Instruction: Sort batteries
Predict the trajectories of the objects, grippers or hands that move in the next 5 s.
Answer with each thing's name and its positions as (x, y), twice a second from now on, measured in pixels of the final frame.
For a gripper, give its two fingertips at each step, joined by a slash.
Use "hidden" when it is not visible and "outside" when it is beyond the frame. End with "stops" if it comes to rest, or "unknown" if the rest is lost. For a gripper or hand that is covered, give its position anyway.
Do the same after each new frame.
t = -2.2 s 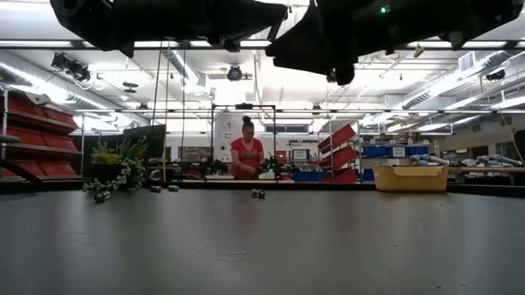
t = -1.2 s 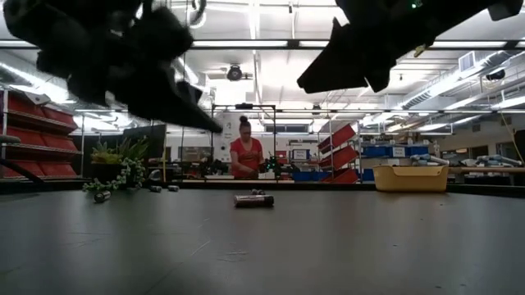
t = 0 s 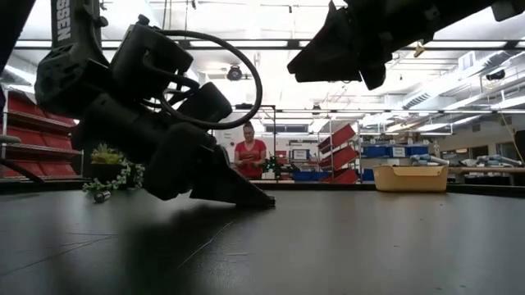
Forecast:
dark cylindrical battery: (255, 202) (256, 147) (258, 92) (259, 38) (259, 31) (259, 25) (261, 26) (265, 39) (279, 60) (308, 94) hidden
left gripper: (273, 204)/(267, 201) (272, 147)/(266, 148) (272, 89)/(265, 94) (271, 32)/(264, 41) (270, 24)/(266, 34) (269, 17)/(268, 27) (269, 17)/(270, 30) (270, 28)/(274, 47) (268, 57)/(271, 72) (260, 113)/(260, 109) (255, 132)/(254, 122)
right gripper: (287, 67)/(296, 79) (280, 45)/(288, 54) (273, 22)/(280, 28) (267, 0)/(272, 2) (264, 1)/(269, 6) (262, 2)/(266, 10) (262, 8)/(266, 18) (266, 21)/(270, 31) (278, 44)/(284, 52) (304, 80)/(310, 87) outside

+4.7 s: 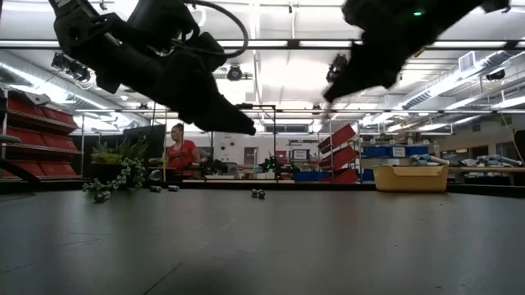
dark cylindrical battery: (261, 194) (261, 194) (261, 194) (261, 194) (261, 194) (261, 194) (261, 194) (261, 194) (261, 194) (264, 194) (378, 133)
dark cylindrical battery: (254, 193) (254, 193) (254, 193) (254, 193) (254, 193) (254, 193) (254, 193) (254, 193) (253, 193) (242, 193) (239, 193)
left gripper: (254, 133)/(253, 124) (255, 131)/(255, 122) (256, 130)/(257, 120) (256, 128)/(257, 119) (255, 127)/(256, 120) (255, 126)/(254, 120) (227, 132)/(226, 128) (206, 138)/(205, 135) (203, 144)/(202, 140) (203, 146)/(201, 142) (202, 148)/(203, 143)
right gripper: (324, 96)/(330, 101) outside outside outside outside (308, 82)/(313, 91) (270, 126)/(275, 126) (245, 171)/(253, 166) (249, 196)/(263, 195) (260, 196)/(271, 196) (376, 137)/(382, 135)

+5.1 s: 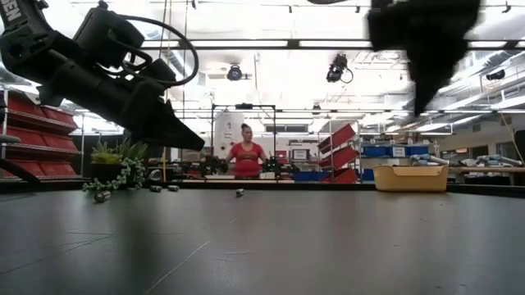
left gripper: (202, 149)/(204, 143) (203, 146)/(206, 139) (204, 143)/(208, 135) (197, 155)/(198, 149) (191, 166)/(188, 162) (184, 170)/(181, 167) (179, 170)/(176, 166) (181, 168)/(178, 164) (183, 165)/(180, 163) (182, 167)/(179, 164) (179, 173)/(176, 169)
right gripper: (416, 116)/(421, 112) outside outside outside (226, 125)/(243, 129) (227, 144)/(246, 146) (227, 176)/(250, 176) (227, 168)/(247, 168) (227, 159)/(244, 160) (237, 104)/(249, 109) (270, 12)/(275, 27)

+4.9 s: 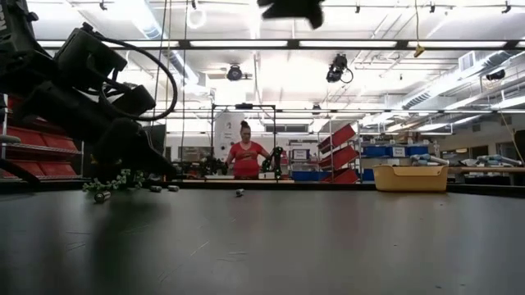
left gripper: (178, 175)/(176, 170) (183, 165)/(180, 161) (185, 157)/(185, 153) (184, 160)/(185, 154) (184, 160)/(185, 154) (188, 153)/(188, 147) (189, 151)/(189, 145) (189, 151)/(189, 145) (195, 144)/(197, 136) stops
right gripper: (258, 2)/(262, 16) (321, 52)/(325, 70) (344, 52)/(344, 79) (340, 27)/(335, 56) (361, 14)/(351, 45) (384, 11)/(373, 39) outside outside outside outside (237, 16)/(246, 15)

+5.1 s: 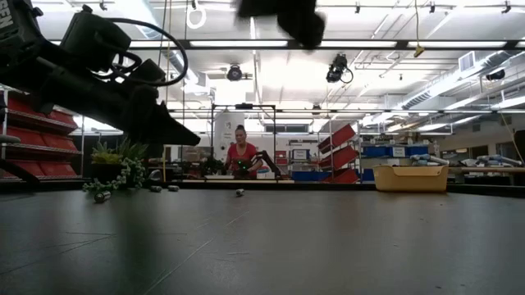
dark cylindrical battery: (240, 193) (240, 193) (240, 193) (240, 193) (240, 193) (252, 179) (267, 158) hidden hidden hidden hidden
left gripper: (197, 144)/(199, 138) (189, 156)/(189, 151) (183, 144)/(184, 140) (179, 132)/(181, 127) (178, 133)/(180, 128) (177, 135)/(179, 130) (177, 135)/(179, 130) (177, 134)/(179, 128) (178, 133)/(180, 126) (177, 134)/(179, 129) (171, 146)/(173, 142)
right gripper: (237, 16)/(246, 15) (217, 143)/(229, 145) (222, 171)/(240, 172) (229, 184)/(252, 184) (231, 195)/(252, 195) (246, 182)/(258, 181) (262, 161)/(270, 160) outside outside outside (342, 98)/(347, 101)

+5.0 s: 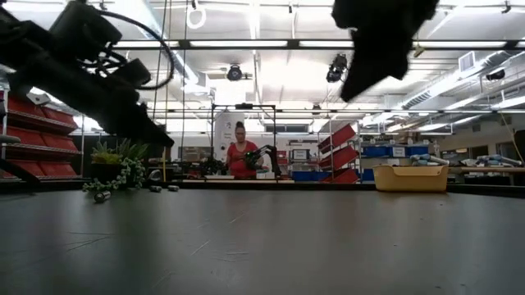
dark cylindrical battery: (103, 197) (103, 197) (103, 197) (103, 197) (104, 197) (164, 164) (231, 79) (246, 46) (248, 45) (277, 68) (346, 95)
left gripper: (171, 146)/(173, 142) (145, 166)/(149, 159) (110, 179)/(134, 175) (87, 198)/(117, 195) (94, 201)/(113, 199) (164, 164)/(171, 160) (239, 74)/(236, 73) (255, 38)/(249, 42) (255, 36)/(249, 43) (251, 65)/(245, 66) (244, 94)/(240, 93)
right gripper: (342, 98)/(347, 101) (299, 84)/(304, 92) (291, 95)/(295, 101) (276, 99)/(280, 105) (274, 105)/(277, 112) (270, 110)/(274, 116) (251, 93)/(255, 98) (232, 66)/(238, 72) (230, 57)/(235, 64) (266, 80)/(272, 76) (344, 106)/(349, 95)

